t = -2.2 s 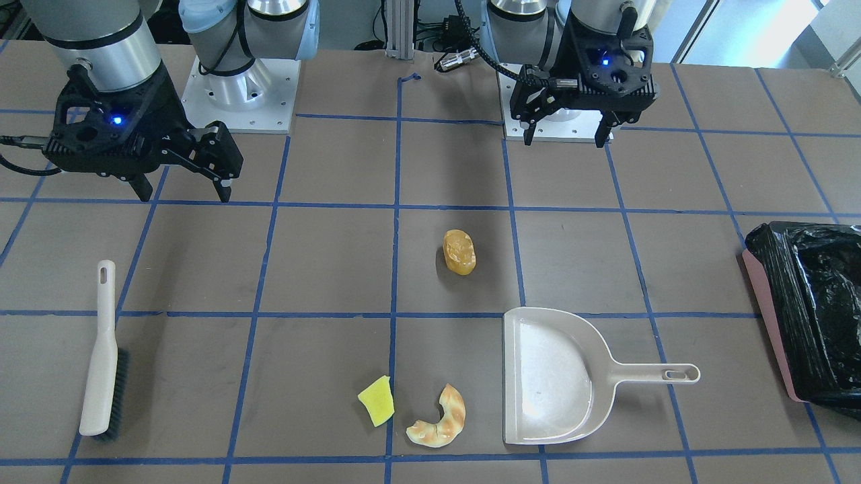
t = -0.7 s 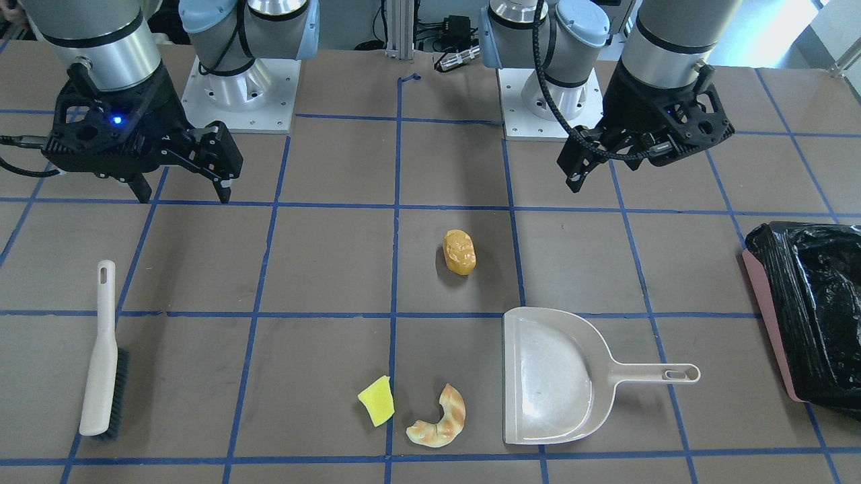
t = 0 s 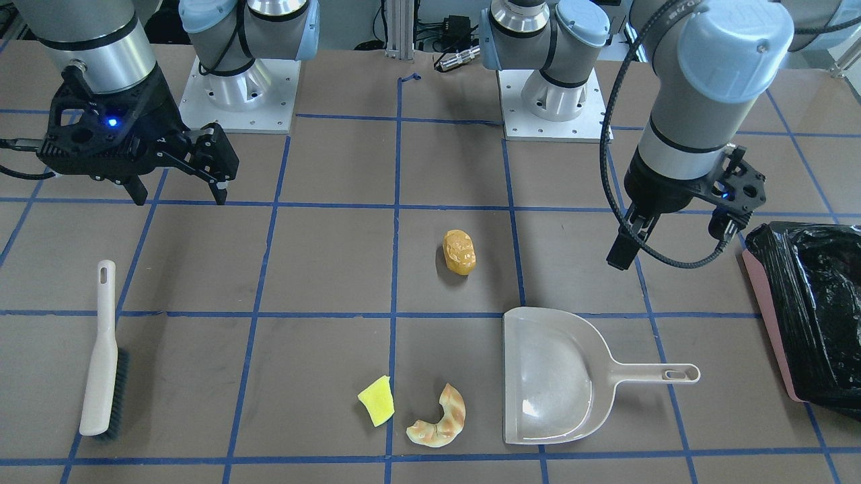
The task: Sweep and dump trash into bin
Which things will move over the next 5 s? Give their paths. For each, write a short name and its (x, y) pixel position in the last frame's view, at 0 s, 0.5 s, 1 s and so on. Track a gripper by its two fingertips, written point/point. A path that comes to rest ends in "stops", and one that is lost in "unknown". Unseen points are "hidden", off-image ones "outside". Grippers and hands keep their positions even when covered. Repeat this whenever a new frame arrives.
white dustpan: (574, 375) (574, 375) (574, 375) (574, 375) (574, 375) (574, 375) (574, 375) (575, 375) (578, 376) (580, 387) (575, 396)
robot's left gripper: (641, 220)/(617, 266) (649, 274)/(635, 328) (644, 302)/(637, 357) (661, 317)/(665, 371) (655, 342)/(659, 388) (646, 354)/(650, 398) (644, 364)/(647, 403) (647, 361)/(649, 392) (652, 368)/(655, 387) (665, 375)/(669, 395) (651, 375)/(656, 395)
robot's right gripper: (219, 201)/(145, 201) (147, 217)/(73, 223) (120, 250)/(49, 256) (114, 263)/(51, 272) (118, 279)/(60, 286) (131, 284)/(77, 289) (129, 282)/(78, 288) (127, 290)/(75, 295) (125, 293)/(86, 297) (121, 294)/(92, 297) (118, 295)/(97, 297)

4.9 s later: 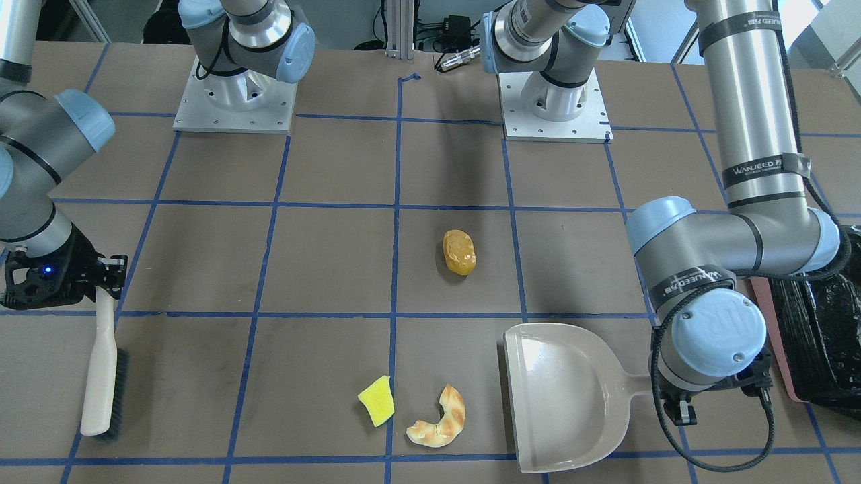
white hand brush: (102, 358) (100, 364) (99, 371) (158, 374) (234, 376) (308, 374) (353, 369) (388, 362) (422, 355) (412, 344) (381, 332)
white dustpan: (581, 394) (560, 402) (539, 411) (523, 410) (509, 405) (503, 402) (495, 399) (485, 396) (475, 393) (490, 386) (515, 377)
yellow sponge piece: (377, 399) (377, 399) (377, 399) (377, 399) (377, 399) (377, 399) (398, 394) (426, 387) (455, 380) (482, 373) (507, 365)
curved croissant: (440, 419) (440, 419) (440, 419) (434, 419) (426, 418) (421, 418) (434, 414) (453, 409) (473, 404) (496, 398) (520, 391)
robot's left gripper: (659, 375)/(664, 395) (629, 378)/(635, 398) (617, 391)/(622, 412) (603, 389)/(607, 409) (587, 384)/(590, 404) (578, 380)/(582, 399) (576, 377)/(579, 396) (571, 377)/(575, 396) (556, 378)/(558, 398) (533, 384)/(533, 404) (552, 384)/(550, 404)
robot's right gripper: (119, 294)/(96, 297) (115, 295)/(99, 297) (115, 301)/(98, 303) (148, 311)/(131, 313) (247, 308)/(231, 309) (317, 308)/(302, 309) (375, 306)/(361, 307) (419, 295)/(405, 296) (448, 288)/(434, 288) (412, 288)/(397, 288) (369, 278)/(354, 278)

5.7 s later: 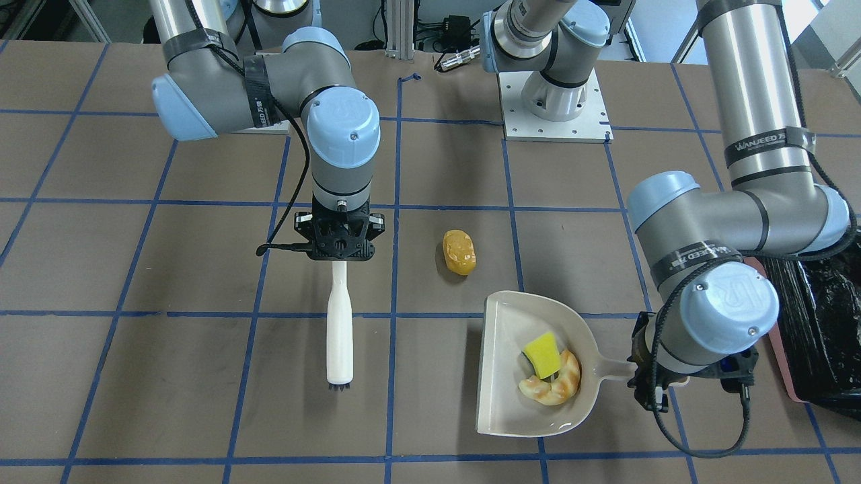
white hand brush: (339, 315) (340, 277) (349, 250) (376, 241) (394, 238) (407, 237) (420, 237) (427, 240) (433, 243) (436, 246) (417, 242)
white dustpan: (550, 364) (556, 323) (556, 287) (543, 262) (537, 256) (532, 259) (528, 262) (513, 265) (498, 269) (483, 271) (473, 266)
yellow sponge piece: (542, 355) (547, 315) (546, 281) (532, 258) (524, 252) (520, 256) (516, 259) (500, 261) (484, 262) (468, 263) (458, 258)
curved croissant: (554, 382) (561, 340) (561, 304) (548, 280) (542, 272) (539, 273) (536, 274) (522, 274) (506, 274) (491, 274) (481, 272)
golden oval bread roll: (459, 251) (459, 251) (459, 251) (459, 251) (458, 252) (457, 252) (456, 253) (459, 267) (462, 283) (463, 297) (452, 292)
robot's left gripper: (630, 364)/(631, 384) (649, 322)/(649, 340) (622, 281)/(623, 298) (601, 252)/(603, 268) (622, 236)/(624, 251) (609, 234)/(613, 249) (591, 240)/(596, 255) (582, 243)/(585, 259) (569, 246)/(572, 261) (549, 260)/(550, 276) (541, 265)/(540, 281)
robot's right gripper: (346, 248)/(331, 248) (345, 216)/(331, 216) (364, 189)/(350, 187) (390, 183)/(378, 181) (421, 193)/(409, 191) (433, 190)/(420, 188) (438, 185)/(426, 183) (467, 185)/(454, 183) (473, 190)/(460, 188) (446, 190)/(433, 189) (415, 185)/(402, 185)

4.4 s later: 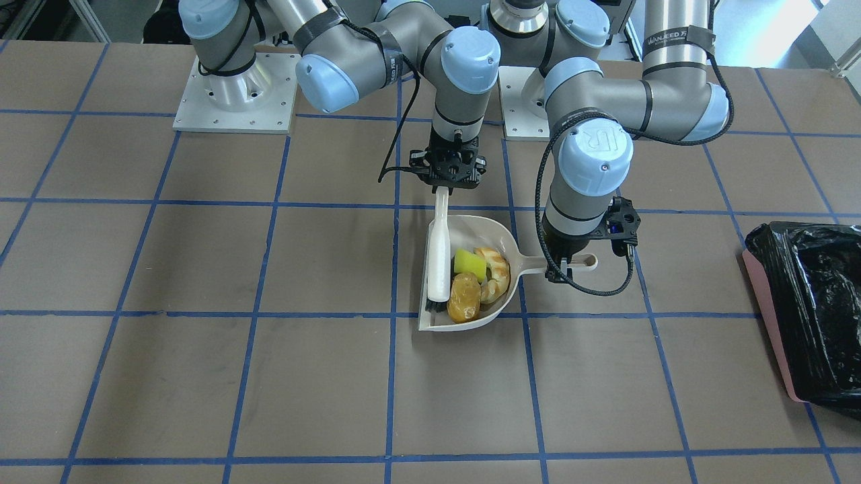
white hand brush: (439, 246) (419, 242) (406, 231) (373, 230) (271, 272) (169, 314) (116, 341) (95, 357) (97, 361) stops
white dustpan: (484, 272) (473, 267) (495, 278) (530, 288) (598, 288) (665, 289) (747, 284) (812, 278) (836, 275) (856, 271) (857, 262)
yellow sponge piece: (470, 263) (459, 259) (478, 268) (510, 277) (576, 277) (643, 277) (719, 272) (772, 268) hidden hidden hidden
curved croissant: (492, 274) (481, 272) (502, 281) (536, 289) (603, 288) (669, 288) (748, 283) (802, 278) hidden hidden hidden
golden oval bread roll: (464, 297) (453, 292) (475, 303) (511, 312) (582, 315) (652, 318) (734, 314) (791, 311) hidden hidden hidden
robot's left gripper: (550, 259)/(551, 275) (542, 264)/(542, 280) (546, 269)/(546, 285) (599, 288)/(600, 305) (667, 292)/(670, 310) (743, 289)/(746, 307) (830, 288)/(835, 307) outside outside outside outside
robot's right gripper: (448, 191)/(435, 190) (418, 185)/(405, 185) (404, 184)/(390, 184) (386, 164)/(371, 164) (302, 196)/(285, 196) (190, 234)/(172, 234) (136, 270)/(118, 270) (119, 287)/(103, 287) (124, 298)/(109, 298) stops

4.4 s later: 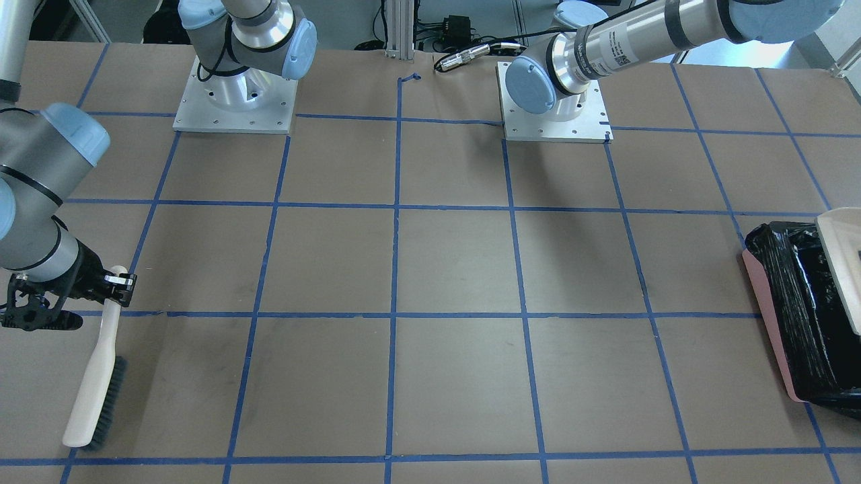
white dustpan: (856, 272) (856, 263) (857, 258) hidden hidden hidden hidden (854, 256) (809, 302) (765, 348) (720, 394)
yellow sponge piece: hidden hidden hidden hidden (858, 290) (852, 307) (847, 325) (842, 342) stops
golden oval bread roll: hidden hidden hidden hidden (844, 341) (839, 347) (834, 353) (829, 359) stops
robot's left gripper: outside outside outside outside outside outside outside outside outside outside (815, 381)/(821, 404)
robot's right gripper: (126, 301)/(110, 300) (125, 301)/(110, 300) (128, 302)/(108, 300) (132, 302)/(97, 299) (122, 297)/(64, 292) (94, 271)/(28, 265) (127, 223)/(56, 218) (193, 182)/(123, 179) (236, 175)/(169, 170) stops

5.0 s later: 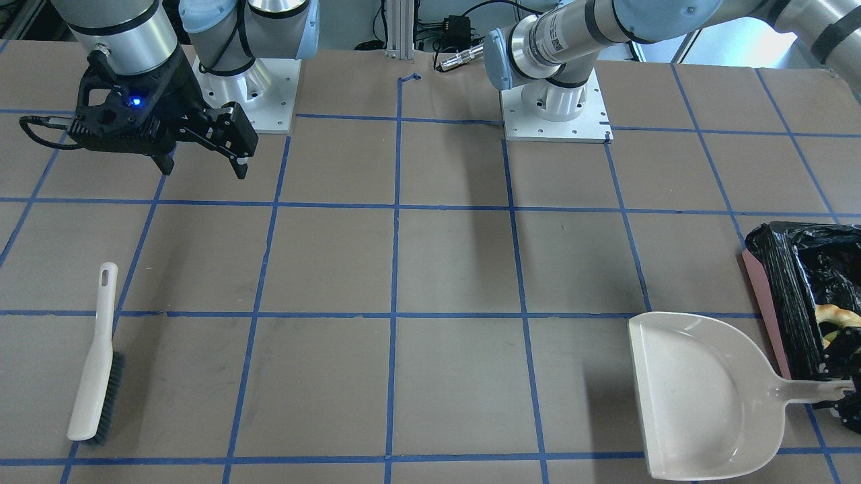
white dustpan: (721, 394) (668, 392) (615, 391) (588, 389) stops
robot's left gripper: (816, 381)/(823, 404) (745, 403)/(751, 426) (681, 397)/(684, 418) (667, 374)/(669, 394) (663, 371)/(666, 391) (659, 375)/(662, 395) (655, 360)/(661, 394) (670, 349)/(680, 402) (737, 371)/(747, 435) (765, 366)/(757, 429) (735, 340)/(706, 395)
robot's right gripper: (241, 175)/(174, 170) (240, 173)/(172, 170) (241, 174)/(173, 170) (239, 175)/(171, 170) (237, 177)/(169, 172) (235, 182)/(166, 177) (233, 187)/(164, 182) (234, 187)/(165, 182) (234, 191)/(166, 186) (233, 188)/(164, 183) (232, 181)/(162, 176)

